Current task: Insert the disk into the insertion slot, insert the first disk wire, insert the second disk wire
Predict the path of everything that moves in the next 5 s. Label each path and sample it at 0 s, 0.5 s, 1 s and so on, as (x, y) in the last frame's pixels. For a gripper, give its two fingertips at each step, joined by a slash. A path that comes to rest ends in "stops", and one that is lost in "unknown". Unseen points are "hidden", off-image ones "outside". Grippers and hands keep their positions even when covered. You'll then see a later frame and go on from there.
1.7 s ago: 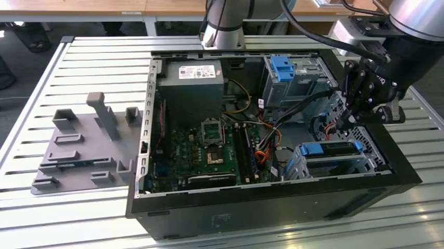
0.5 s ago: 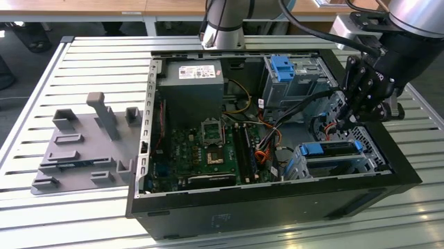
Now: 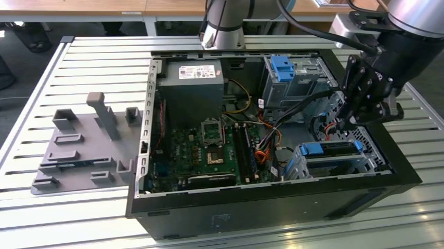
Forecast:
gripper: (342, 118)/(346, 128) (342, 119)/(345, 128) (342, 120)/(345, 129) (341, 121)/(345, 130) (342, 124)/(344, 129) (342, 125)/(343, 128) stops

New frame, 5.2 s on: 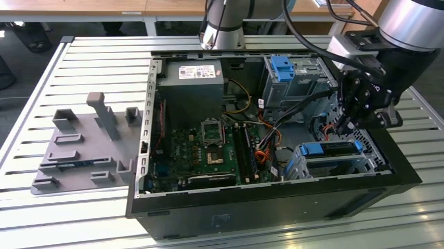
gripper: (341, 129)/(343, 132) (342, 130)/(343, 133) (343, 132)/(344, 135) (344, 134)/(345, 137) (345, 134)/(347, 137) (344, 135)/(346, 138) (344, 136)/(346, 139) (343, 137)/(345, 140) stops

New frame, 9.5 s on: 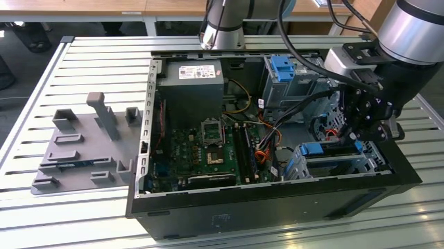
gripper: (343, 137)/(347, 143) (346, 139)/(346, 139) (346, 138)/(346, 139) (346, 138)/(346, 139) (346, 138)/(346, 138) (344, 138)/(344, 138) (339, 138)/(340, 138) (340, 135)/(340, 135) (336, 134)/(336, 134) (329, 134)/(329, 134) (329, 130)/(329, 131)

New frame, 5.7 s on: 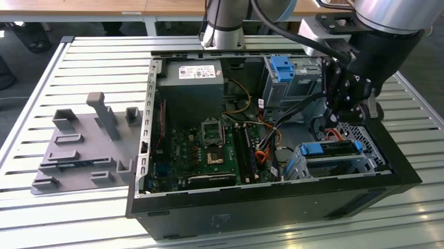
gripper: (327, 125)/(327, 125) (324, 119)/(324, 120) (322, 118)/(323, 118) (321, 117)/(322, 118) (318, 111)/(322, 120) (316, 112)/(321, 121) (317, 114)/(321, 122) (316, 116)/(321, 124) (317, 119)/(319, 122) stops

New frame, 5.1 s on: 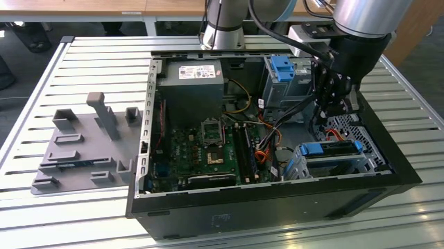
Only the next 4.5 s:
gripper: (317, 120)/(318, 122) (317, 120)/(318, 122) (316, 119)/(317, 121) (317, 121)/(318, 123) (318, 123)/(319, 125) (318, 124)/(320, 127) (318, 124)/(321, 129) (320, 128)/(321, 130) (321, 131)/(322, 133) (322, 132)/(323, 134)

